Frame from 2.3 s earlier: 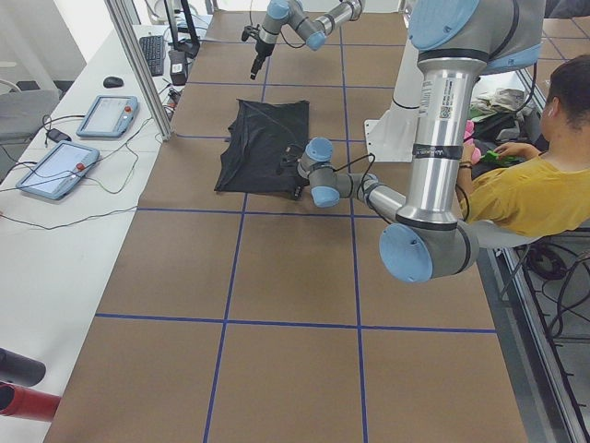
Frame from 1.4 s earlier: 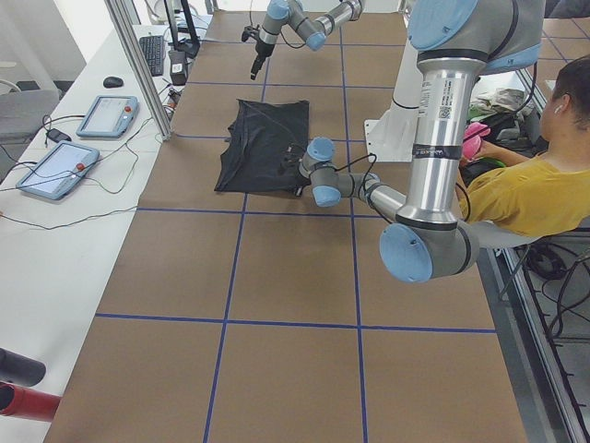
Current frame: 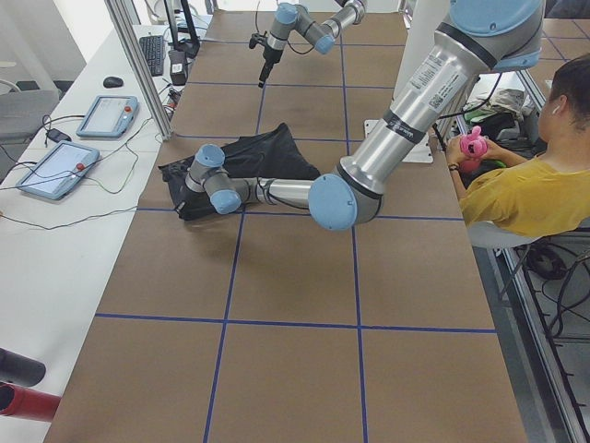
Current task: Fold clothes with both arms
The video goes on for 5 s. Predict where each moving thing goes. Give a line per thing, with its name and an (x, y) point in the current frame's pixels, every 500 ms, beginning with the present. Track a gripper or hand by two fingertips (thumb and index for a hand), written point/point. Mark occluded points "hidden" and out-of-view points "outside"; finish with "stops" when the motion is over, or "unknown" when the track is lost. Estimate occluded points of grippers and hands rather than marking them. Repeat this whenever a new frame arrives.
black garment: (240, 172) (237, 172) (236, 173) (236, 173) (236, 173) (236, 173) (236, 173) (236, 173) (238, 172) (256, 165) (264, 161)
hand on the left: (465, 144)/(460, 136) (463, 145)/(458, 136) (464, 144)/(459, 135) (468, 142)/(461, 133) (468, 143)/(458, 133) (468, 144)/(455, 134) (469, 145)/(453, 135) (470, 147)/(454, 141) (471, 139)/(457, 136) (477, 138)/(462, 136) (476, 143)/(463, 138)
robot's left gripper: (183, 214)/(183, 214) (164, 206)/(172, 200) (174, 209)/(192, 194) (179, 213)/(196, 197) stops
robot's right gripper: (260, 87)/(265, 78) (262, 91)/(267, 81) (245, 109)/(253, 100) (241, 131)/(250, 123) (245, 137)/(254, 129) (245, 139)/(252, 132) (247, 141)/(253, 135) (248, 142)/(252, 138) (251, 140)/(251, 139) (274, 132)/(274, 132) (291, 127)/(291, 127)

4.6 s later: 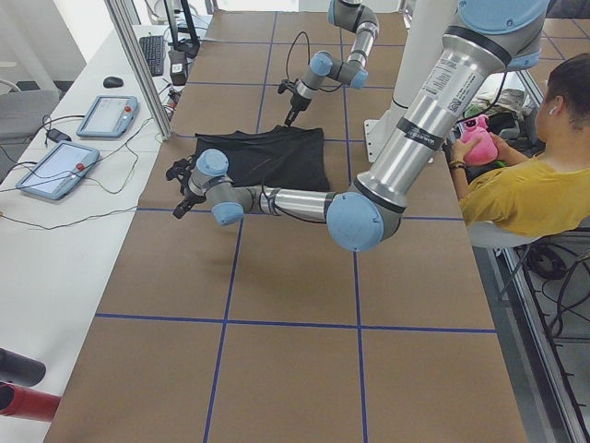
pink plush toy: (478, 142) (478, 148) (479, 154) (480, 154) (481, 155) (482, 157) (483, 156) (483, 148) (486, 133) (486, 126) (486, 126)
hand on the left: (478, 138)/(463, 137) (475, 145)/(463, 139) (471, 151)/(464, 141) (474, 150)/(465, 142) (476, 149)/(467, 142) (478, 148)/(473, 141) (482, 149)/(473, 141) (485, 146)/(470, 140) (484, 138)/(469, 137) (482, 135)/(466, 135) (479, 136)/(465, 136)
hand on the right: (493, 139)/(488, 133) (492, 144)/(488, 137) (490, 148)/(489, 141) (489, 146)/(488, 139) (488, 145)/(488, 138) (490, 147)/(488, 139) (492, 149)/(489, 142) (495, 146)/(494, 139) (499, 136)/(503, 127) stops
robot's right gripper: (282, 130)/(283, 130) (290, 127)/(290, 126) (285, 123)/(286, 122) (276, 123)/(281, 114) (258, 136)/(264, 123) (255, 138)/(259, 126) (255, 141)/(258, 130) (256, 136)/(257, 135) (255, 134)/(255, 134) (258, 125)/(258, 125) (261, 125)/(262, 117)

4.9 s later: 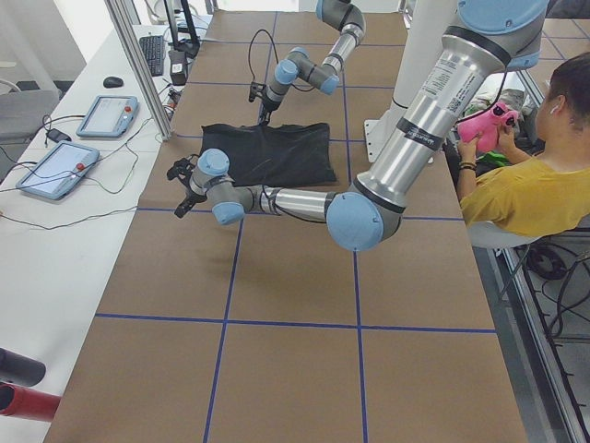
pink plush toy: (485, 126) (490, 129) (495, 132) (491, 127) (488, 122) (487, 123) (487, 124) (487, 124) (488, 121) (490, 118) (474, 134)
hand on the left: (478, 136)/(464, 137) (481, 138)/(469, 132) (484, 139)/(474, 128) (487, 140)/(473, 125) (490, 141)/(473, 122) (488, 141)/(470, 123) (485, 140)/(468, 125) (483, 139)/(466, 127) (485, 136)/(471, 127) (487, 134)/(476, 127) (475, 139)/(466, 133)
hand on the right: (501, 132)/(504, 124) (504, 138)/(505, 129) (507, 144)/(505, 134) (504, 141)/(507, 126) (502, 138)/(510, 118) (501, 137)/(510, 118) (501, 137)/(510, 118) (501, 137)/(510, 118) (500, 137)/(511, 118) (498, 138)/(512, 118) (484, 145)/(491, 130)
robot's left gripper: (181, 214)/(198, 198) (182, 214)/(198, 198) (182, 214)/(198, 198) (182, 215)/(198, 198) (182, 214)/(198, 198) (182, 214)/(198, 197) (188, 200)/(202, 182) (247, 182)/(255, 161) (306, 176)/(309, 154) (326, 182)/(326, 161) (330, 181)/(329, 164)
robot's right gripper: (261, 125)/(262, 118) (265, 129)/(268, 115) (277, 133)/(280, 122) (282, 132)/(283, 129) (279, 126)/(279, 126) (287, 117)/(287, 117) (284, 111)/(285, 101) (295, 102)/(299, 91) (301, 100)/(305, 92) stops

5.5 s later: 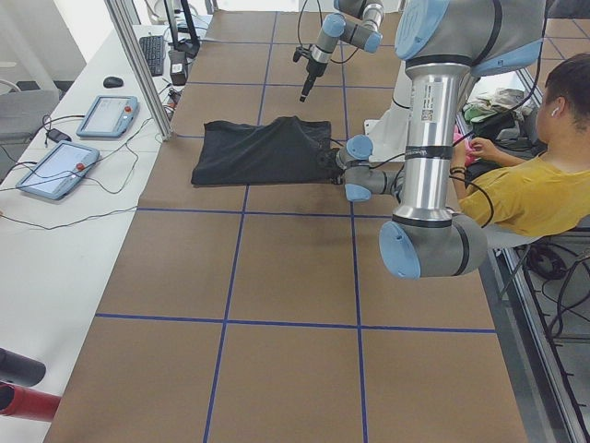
hand on the left: (464, 143)/(456, 138) outside outside outside outside outside outside (456, 161)/(449, 153) (457, 161)/(450, 152) (457, 160)/(451, 152) (462, 158)/(455, 150)
robot's right gripper: (301, 101)/(306, 92) (302, 101)/(306, 92) (301, 103)/(308, 96) (300, 118)/(310, 112) (300, 129)/(311, 123) (305, 133)/(315, 127) (306, 136)/(315, 129) (306, 136)/(315, 129) (305, 135)/(313, 130) (306, 134)/(310, 131) (306, 130)/(307, 129)

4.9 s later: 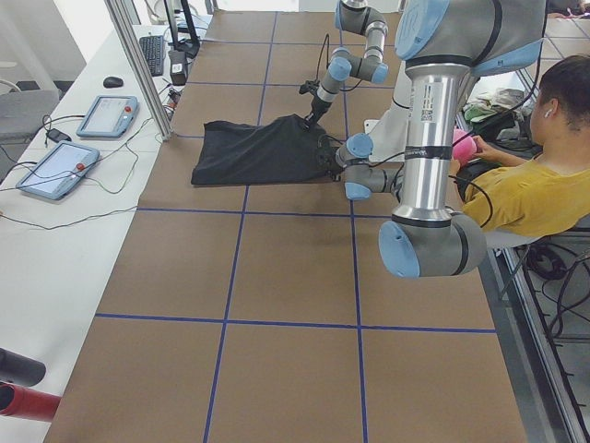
black garment: (265, 152) (270, 150) (280, 145) (299, 135) (294, 133) (286, 137) (281, 140) (278, 143) stops
pink plush toy: (460, 148) (470, 140) (477, 136) (480, 138) (490, 139) (495, 140) (496, 142) (496, 144) (496, 147) (498, 149) (500, 151)
hand on the left: (458, 160)/(452, 151) (481, 151)/(473, 144) (489, 145)/(479, 142) (472, 144)/(460, 148) (482, 141)/(467, 143) (485, 144)/(471, 143) (486, 146)/(471, 144) (486, 146)/(468, 143) (487, 147)/(469, 143) (491, 150)/(479, 141) (495, 154)/(489, 140)
hand on the right: (470, 155)/(474, 138) (485, 153)/(491, 137) (495, 151)/(501, 136) (496, 146)/(499, 134) (504, 147)/(505, 137) (509, 147)/(510, 138) (512, 147)/(512, 138) (512, 147)/(512, 138) (512, 149)/(512, 139) (511, 152)/(514, 142) (511, 156)/(516, 145)
robot's left gripper: (328, 170)/(328, 170) (330, 160)/(330, 160) (340, 136)/(340, 135) (351, 115)/(351, 115) (339, 112)/(339, 112) (309, 121)/(309, 121) (283, 126)/(283, 125) (264, 138)/(264, 137) (257, 148)/(257, 148) (252, 156)/(252, 156) (250, 156)/(251, 149)
robot's right gripper: (306, 130)/(307, 130) (307, 126)/(308, 126) (327, 111)/(327, 111) (339, 95)/(339, 95) (323, 87)/(324, 86) (303, 91)/(304, 91) (282, 102)/(283, 102) (272, 106)/(273, 106) (262, 113)/(262, 113) (255, 116)/(256, 115) (248, 116)/(252, 114)

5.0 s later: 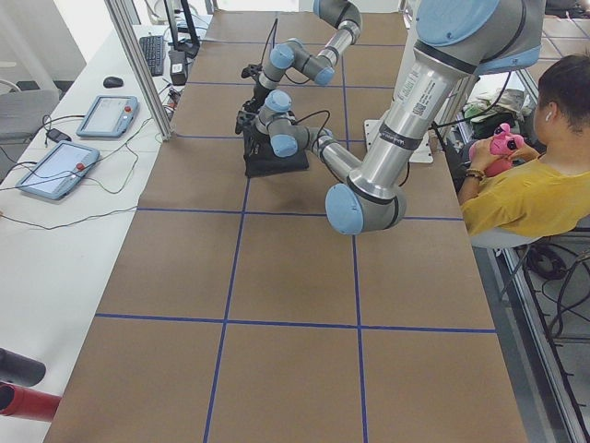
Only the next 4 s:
pink plush toy: (501, 151) (502, 149) (504, 146) (505, 143) (502, 144) (502, 145) (505, 148) (509, 149) (517, 148)
hand on the left: (495, 154)/(490, 139) (490, 151)/(482, 141) (485, 148)/(475, 143) (480, 145)/(468, 145) (484, 146)/(472, 146) (488, 147)/(475, 147) (490, 147)/(476, 146) (491, 148)/(478, 146) outside
hand on the right: (511, 156)/(516, 145) (513, 155)/(518, 144) (516, 154)/(519, 144) (518, 152)/(521, 143) (517, 153)/(519, 145) (518, 155)/(520, 148) (522, 157)/(525, 150) (524, 158)/(527, 151) outside
robot's left gripper: (249, 156)/(251, 147) (242, 154)/(250, 136) (239, 158)/(249, 140) (239, 157)/(249, 139) (240, 156)/(250, 138) (242, 156)/(252, 138) (249, 158)/(259, 140) (247, 174)/(260, 157) (239, 223)/(250, 204)
robot's right gripper: (247, 116)/(252, 113) (252, 118)/(264, 110) (271, 131)/(276, 126) (267, 128)/(267, 128) (242, 127)/(242, 127) (224, 119)/(224, 119) (226, 115)/(230, 111) (245, 83)/(252, 72) (266, 48)/(268, 38)

